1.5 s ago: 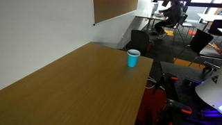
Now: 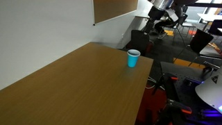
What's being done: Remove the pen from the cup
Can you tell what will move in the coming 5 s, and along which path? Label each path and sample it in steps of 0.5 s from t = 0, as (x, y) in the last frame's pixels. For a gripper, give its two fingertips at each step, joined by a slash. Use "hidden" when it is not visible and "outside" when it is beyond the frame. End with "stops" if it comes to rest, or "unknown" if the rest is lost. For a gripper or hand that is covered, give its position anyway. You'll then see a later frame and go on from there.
gripper: (144, 32)/(143, 37) (142, 35)/(141, 41) (142, 37)/(142, 42) (143, 41)/(141, 46) (138, 42)/(137, 48) (137, 45)/(136, 51) (135, 49)/(135, 51) (133, 50)/(133, 53) (133, 52)/(132, 54) stops

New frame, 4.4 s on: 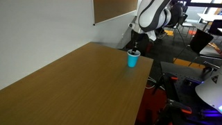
dark pen: (132, 57) (132, 57) (132, 57) (131, 57) (131, 57) (133, 57) (135, 57) (135, 55) (135, 52) (136, 50) (135, 45)
gripper: (133, 52)/(133, 54) (132, 53)/(132, 55) (132, 54)/(132, 56) (132, 55)/(131, 56) (131, 55)/(131, 56) (133, 55)/(133, 56) (135, 55)/(135, 55) (135, 52)/(135, 53) (137, 49)/(137, 50) (137, 46)/(136, 46) (136, 42)/(136, 42)

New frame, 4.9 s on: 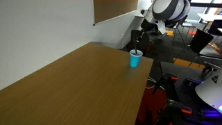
dark pen: (135, 46) (135, 42) (133, 37) (130, 32) (124, 32) (115, 38) (110, 42) (108, 45) (105, 48) (103, 50) (103, 56)
gripper: (136, 43)/(136, 43) (136, 38)/(135, 39) (135, 34)/(135, 34) (131, 28)/(131, 28) (124, 29)/(124, 29) (114, 35)/(114, 36) (107, 42)/(107, 43) (106, 45)/(106, 45) (105, 45)/(105, 45) (102, 47)/(102, 48) (102, 53)/(102, 54)

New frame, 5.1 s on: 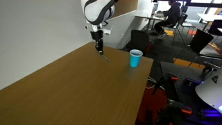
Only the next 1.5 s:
dark pen: (103, 57) (103, 60) (101, 64) (100, 65)
gripper: (102, 54)/(102, 54) (102, 58)/(102, 58) (102, 56)/(101, 59) (102, 52)/(99, 58)

